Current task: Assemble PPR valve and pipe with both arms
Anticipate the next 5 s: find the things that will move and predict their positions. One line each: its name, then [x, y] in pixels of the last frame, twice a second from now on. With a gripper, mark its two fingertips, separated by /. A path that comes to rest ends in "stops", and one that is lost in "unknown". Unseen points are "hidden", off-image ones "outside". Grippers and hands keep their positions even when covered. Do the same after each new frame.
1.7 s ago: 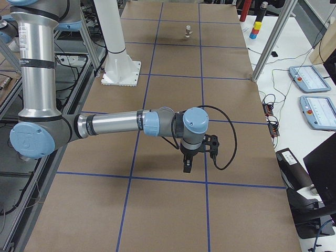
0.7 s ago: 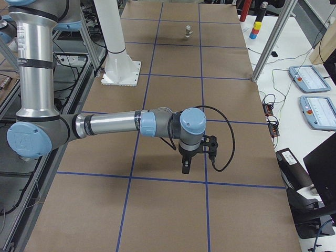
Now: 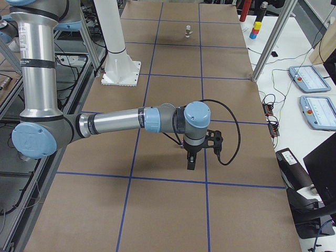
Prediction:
robot's left gripper: outside [193, 8]/[193, 12] [192, 19]/[190, 24] [192, 24]/[187, 29] [192, 25]/[188, 30] [193, 27]/[188, 32] [192, 27]/[188, 32] [190, 29]/[186, 33] stops

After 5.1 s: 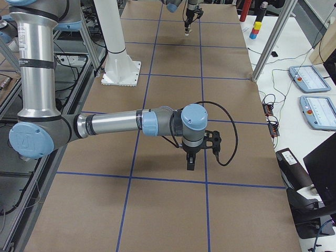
white PPR valve: [187, 30] [191, 42] [194, 54] [197, 64] [197, 67] [196, 71] stops
robot's left gripper: [188, 29]/[186, 31] [192, 30]/[191, 33] [191, 48]/[192, 51] [198, 63]/[199, 67] [197, 67]/[198, 71] [196, 69]/[197, 73] [196, 69]/[197, 73] [195, 69]/[196, 73] [195, 70]/[196, 73] [195, 67]/[196, 74] [197, 65]/[198, 71]

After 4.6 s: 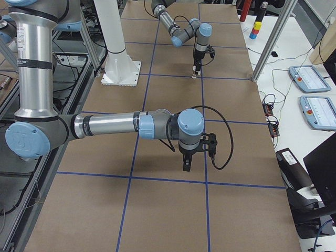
robot's left gripper: [195, 67]/[196, 74] [198, 63]/[199, 70] [200, 54]/[200, 61] stops
robot's right gripper: [187, 148]/[187, 167] [188, 145]/[187, 163] [186, 133]/[188, 149] [188, 134]/[190, 148] [189, 133]/[190, 147] [187, 134]/[188, 148] [185, 137]/[186, 150] [185, 137]/[185, 150] [184, 138]/[185, 150] stops

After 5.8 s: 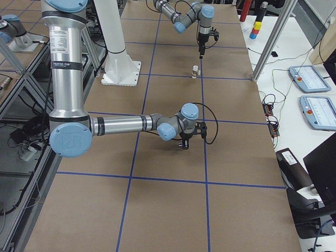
small metal pipe fitting: [183, 145] [183, 145] [183, 145] [182, 145] [182, 145] [182, 145] [182, 144] [184, 140] [188, 129] [195, 110] [201, 90]
robot's left gripper: [200, 52]/[201, 59] [200, 52]/[200, 59] [199, 53]/[200, 59] [199, 53]/[200, 59] [199, 53]/[200, 59] [199, 53]/[200, 59] [199, 53]/[200, 59] [199, 53]/[200, 59] [200, 52]/[200, 59] [201, 49]/[201, 56] [203, 37]/[201, 43]
robot's right gripper: [184, 140]/[184, 148] [184, 141]/[185, 148] [185, 141]/[185, 148] [184, 142]/[185, 147] [184, 143]/[184, 147] [184, 143]/[184, 147] [184, 142]/[184, 146] [185, 140]/[185, 144] [190, 129]/[190, 133] [200, 111]/[200, 115] [206, 90]/[206, 94]

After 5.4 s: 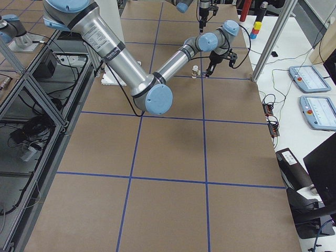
small metal pipe fitting: [206, 74] [203, 65] [200, 59] [198, 60] [197, 62] [196, 63] stops
robot's right gripper: [208, 74]/[207, 77] [206, 60]/[205, 63] [201, 59]/[199, 62] [198, 60]/[197, 62] [199, 62]/[198, 64] [199, 63]/[197, 65] stops

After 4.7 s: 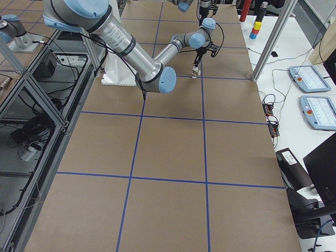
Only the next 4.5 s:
robot's left gripper: [204, 25]/[201, 31] [203, 25]/[201, 31] [204, 25]/[201, 31] [204, 25]/[201, 31] [204, 25]/[201, 31] [204, 25]/[201, 31] [204, 25]/[201, 31] [205, 22]/[202, 27] [202, 15]/[199, 20] [200, 6]/[197, 11]
robot's right gripper: [197, 64]/[196, 67] [197, 65]/[196, 67] [197, 65]/[196, 67] [198, 65]/[196, 68] [198, 66]/[197, 68] [199, 63]/[196, 69] [201, 58]/[197, 66] [204, 57]/[201, 67] [207, 85]/[208, 96] [206, 122]/[210, 136]

